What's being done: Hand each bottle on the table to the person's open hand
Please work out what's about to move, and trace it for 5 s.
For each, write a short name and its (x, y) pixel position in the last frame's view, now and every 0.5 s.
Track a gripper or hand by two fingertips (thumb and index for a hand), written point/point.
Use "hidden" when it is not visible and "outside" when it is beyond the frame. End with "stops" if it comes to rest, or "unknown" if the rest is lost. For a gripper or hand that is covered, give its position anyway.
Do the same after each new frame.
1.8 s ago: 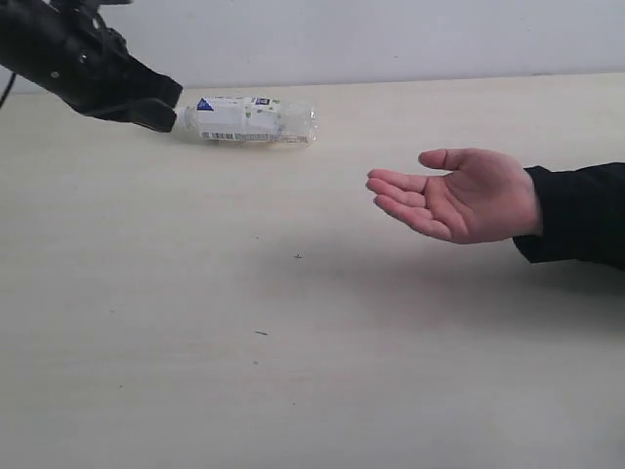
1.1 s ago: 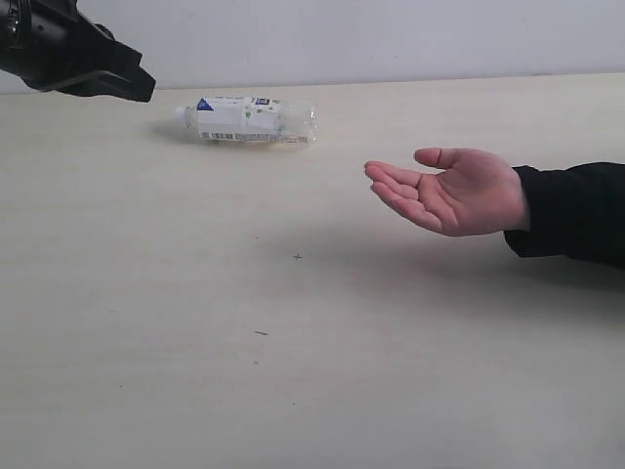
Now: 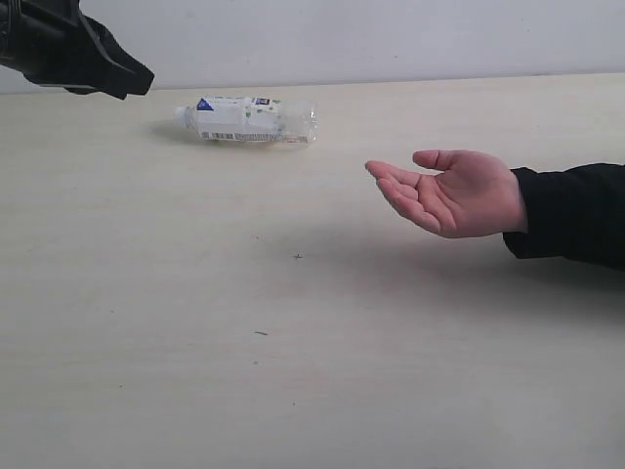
clear plastic bottle with white and blue label: (249, 120) (249, 120) (249, 120) (249, 120) (249, 120) (249, 120) (249, 120) (250, 120) (252, 120) (255, 119) (251, 90)
black robot gripper: (153, 75)/(146, 93) (152, 73)/(146, 91) (121, 120)/(99, 152) (102, 123)/(77, 172) outside (198, 59)/(183, 91) (209, 95)/(190, 117) (221, 132)/(199, 145) (224, 135)/(201, 150) (227, 138)/(204, 156) (218, 110)/(211, 132)
person's hand: (414, 157)/(366, 164) (414, 157)/(369, 161) (414, 159)/(369, 164) (413, 158)/(364, 166) (412, 159)/(364, 168) (411, 161)/(365, 170) (410, 162)/(364, 171) (409, 163)/(364, 171) (410, 165)/(365, 173) stops

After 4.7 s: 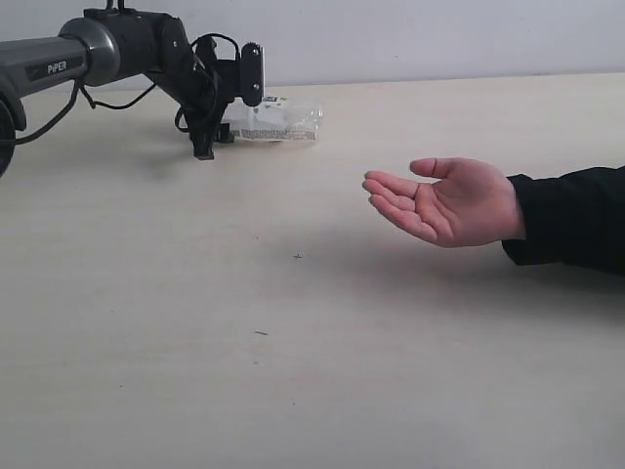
clear plastic bottle with white and blue label: (256, 119) (247, 71) (238, 23) (307, 60) (385, 127) (420, 161) (435, 182) (450, 202) (461, 214) (483, 213) (501, 214)
black robot gripper: (228, 140)/(205, 158) (211, 90)/(214, 115) (195, 41)/(224, 72) (260, 84)/(313, 108) (329, 166)/(411, 171) (379, 215)/(467, 197) (403, 239)/(489, 217) (427, 264)/(510, 238) (437, 276)/(534, 244) (413, 231)/(537, 201) (339, 138)/(428, 121)
person's hand: (411, 166)/(366, 175) (411, 168)/(364, 179) (411, 169)/(362, 183) (413, 165)/(364, 177) (421, 166)/(372, 180) (432, 169)/(385, 184) (432, 173)/(385, 188) (432, 176)/(386, 191) (432, 178)/(386, 192) (468, 164)/(420, 179) (493, 154)/(441, 162)

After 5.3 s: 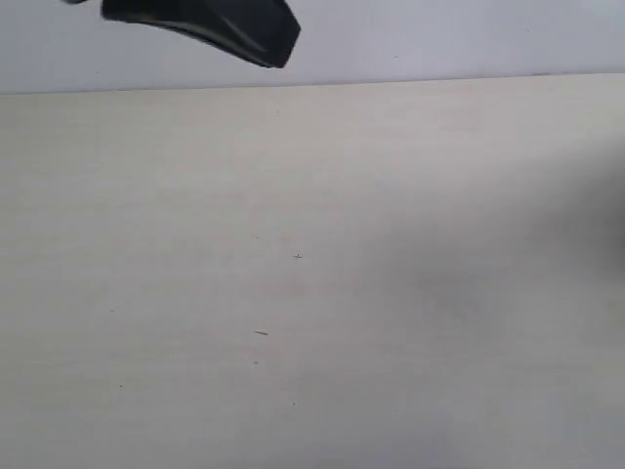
black robot gripper: (273, 65)/(291, 49) (119, 66)/(123, 102) outside outside outside outside outside outside outside outside outside

